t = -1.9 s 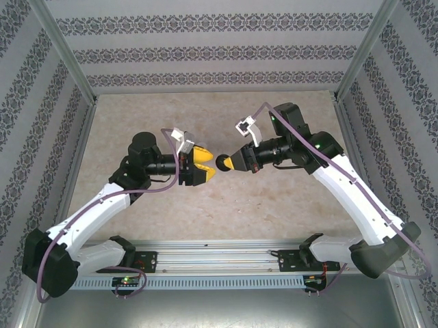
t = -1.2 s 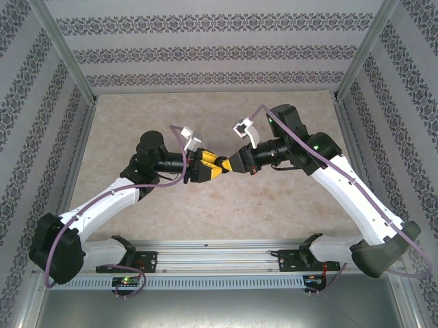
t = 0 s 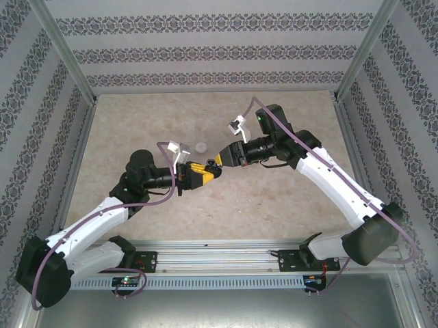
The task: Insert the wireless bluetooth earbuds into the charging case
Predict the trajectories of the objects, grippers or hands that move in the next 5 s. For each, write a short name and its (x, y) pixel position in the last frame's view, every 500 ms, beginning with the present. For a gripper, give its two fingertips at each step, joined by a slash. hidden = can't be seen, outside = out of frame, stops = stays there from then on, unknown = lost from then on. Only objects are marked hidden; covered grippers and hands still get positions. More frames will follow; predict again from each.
black charging case: (214, 169) (206, 169) (193, 175) (176, 178) (178, 180) (181, 182) (186, 182) (192, 178) (195, 174) stops
black earbud: hidden hidden (188, 166) (188, 166) (188, 167) (198, 173) (226, 186) (238, 195) stops
robot's left gripper: (211, 173)/(212, 174) (204, 173)/(204, 175) (191, 180)/(192, 182) (175, 183)/(177, 185) (177, 186)/(179, 188) (178, 187)/(180, 189) (182, 189)/(183, 191) (191, 183)/(193, 184) stops
robot's right gripper: (217, 161)/(221, 161) (219, 159)/(226, 159) (214, 168)/(223, 169) (183, 162)/(192, 161) (184, 168)/(194, 166) (187, 165)/(189, 165) (219, 181)/(221, 181) (234, 193)/(241, 193) (237, 189)/(244, 190) (233, 191)/(241, 192) (234, 192)/(239, 193)

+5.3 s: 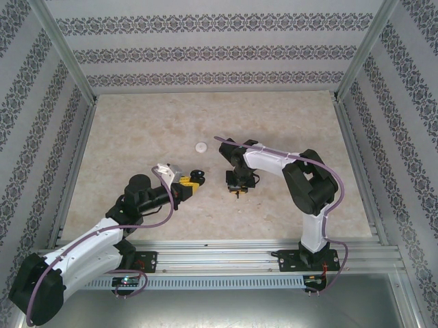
black charging case: (198, 178) (203, 176) (210, 158) (211, 158) (212, 158) (213, 159) (214, 160) (214, 160) stops
black earbud: (237, 195) (237, 176) hidden hidden hidden hidden hidden hidden hidden hidden hidden
robot's left gripper: (195, 182)/(196, 183) (200, 180)/(201, 182) (207, 162)/(208, 164) (213, 166)/(214, 168) (211, 163)/(213, 165) (212, 163)/(213, 165) (212, 164)/(214, 166) (213, 165)/(214, 167) (213, 165)/(214, 167) (213, 164)/(214, 166) (214, 168)/(215, 169)
robot's right gripper: (235, 192)/(238, 192) (236, 172)/(237, 172) (239, 151)/(240, 151) (217, 149)/(218, 149) (213, 151)/(214, 151) (211, 153)/(212, 153) (212, 154)/(212, 154) (214, 158)/(214, 158) (210, 161)/(219, 158) (214, 149)/(224, 146) (254, 150)/(263, 152)

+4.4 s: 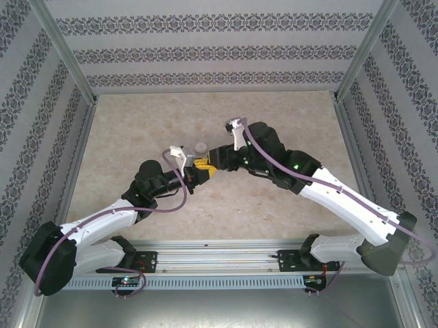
black charging case: (214, 159) (215, 163) (216, 166) (216, 167) (217, 167) (217, 167) (217, 167) (217, 168) (218, 168) (223, 163) (231, 156)
black earbud: hidden hidden (255, 162) (255, 162) (257, 162) (258, 161) (259, 161) (259, 159) (258, 153) (258, 149) hidden
robot's left gripper: (213, 164)/(214, 166) (213, 167)/(214, 169) (213, 170)/(214, 172) (213, 171)/(214, 172) (214, 172)/(215, 174) (214, 172)/(215, 174) (214, 172)/(215, 174) (214, 172)/(215, 174) (214, 172)/(215, 174) (219, 169)/(220, 170) (230, 160)/(231, 162)
robot's right gripper: (210, 153)/(221, 150) (249, 145)/(258, 147) (256, 159)/(266, 163) (255, 160)/(261, 164) (254, 160)/(259, 163) (253, 160)/(260, 163) (255, 159)/(262, 161) (256, 161)/(260, 161) (256, 159)/(258, 160) (255, 143)/(256, 143) (245, 146)/(246, 146)

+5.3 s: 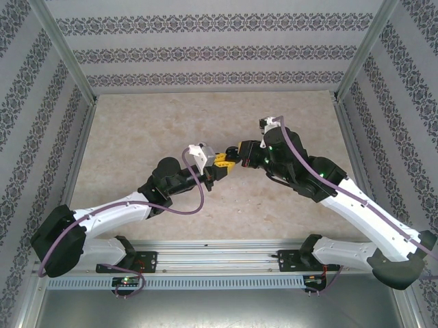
black charging case: (233, 154) (233, 154) (232, 153) (232, 153) (232, 153) (232, 154) (232, 154) (232, 154) (233, 154) (237, 165) (238, 168)
robot's left gripper: (230, 159)/(232, 161) (231, 157)/(232, 158) (231, 156)/(232, 158) (230, 157)/(232, 159) (230, 158)/(231, 159) (230, 158)/(231, 159) (230, 158)/(231, 160) (230, 159)/(232, 161) (230, 159)/(232, 161) (234, 169)/(235, 171) (236, 170)/(236, 173)
robot's right gripper: (241, 146)/(242, 147) (237, 152)/(237, 152) (237, 152)/(238, 152) (238, 150)/(239, 150) (237, 147)/(237, 147) (235, 150)/(236, 150) (233, 152)/(237, 152) (231, 151)/(240, 152) (237, 145)/(247, 147) (243, 142)/(251, 146) (233, 154)/(237, 157)

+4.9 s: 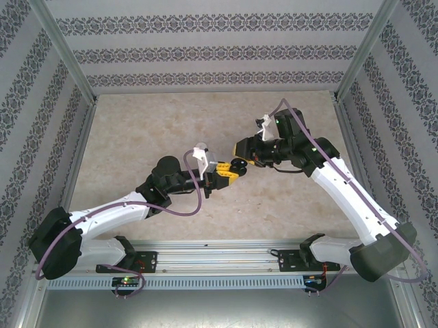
black charging case: (239, 167) (236, 168) (212, 178) (205, 177) (212, 161) (201, 150) (189, 140) (183, 137) stops
robot's left gripper: (235, 171)/(236, 173) (234, 169)/(235, 171) (211, 172)/(212, 173) (196, 193)/(198, 193) (217, 155)/(218, 155) (202, 131)/(204, 130) (180, 136)/(184, 135) (173, 140)/(183, 137) (138, 123)/(162, 125) (120, 164)/(145, 165) (127, 160)/(151, 161)
robot's right gripper: (233, 153)/(239, 157) (237, 155)/(241, 157) (254, 159)/(261, 160) (252, 180)/(260, 181) (251, 176)/(260, 178) (234, 158)/(242, 159) (216, 150)/(224, 151) (238, 144)/(250, 145) (293, 150)/(318, 157) (298, 169)/(323, 175) (292, 162)/(316, 166)

